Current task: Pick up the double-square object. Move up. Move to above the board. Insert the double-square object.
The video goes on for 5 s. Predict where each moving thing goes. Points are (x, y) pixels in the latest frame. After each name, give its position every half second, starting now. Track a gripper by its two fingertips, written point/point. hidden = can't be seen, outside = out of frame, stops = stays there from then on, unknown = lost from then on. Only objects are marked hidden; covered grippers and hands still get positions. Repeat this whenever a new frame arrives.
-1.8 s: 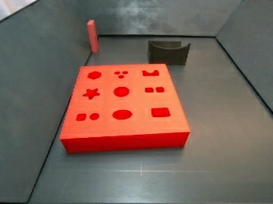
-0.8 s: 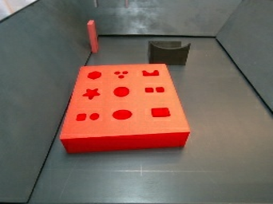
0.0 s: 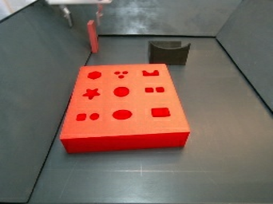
red double-square peg: (93, 36) (93, 36) (91, 36) (91, 36) (91, 32) (91, 26) (92, 17) (93, 7) (93, 1) hidden hidden
gripper: (98, 25)/(74, 26) (99, 27)/(75, 28) (95, 30)/(84, 31) (95, 30)/(84, 31) (97, 29)/(86, 30) (96, 20)/(85, 21) (97, 10)/(85, 11) outside outside outside outside

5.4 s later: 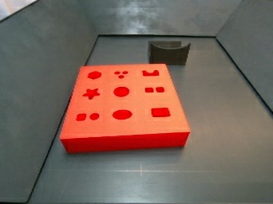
red double-square peg: hidden hidden hidden hidden hidden (129, 1) (136, 2) (145, 3) (151, 17) (157, 33) (157, 49)
gripper: outside outside outside outside outside outside outside outside outside (166, 27)/(151, 21) (161, 44)/(154, 36)

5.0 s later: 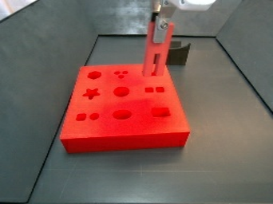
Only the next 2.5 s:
red double-square peg: (157, 49) (168, 60) (165, 67) (162, 70) (157, 69) (156, 69)
gripper: (161, 44)/(154, 36) (171, 56)/(166, 47) (165, 63)/(161, 54) (164, 69)/(161, 59) (153, 67)/(150, 58) (159, 67)/(156, 58)

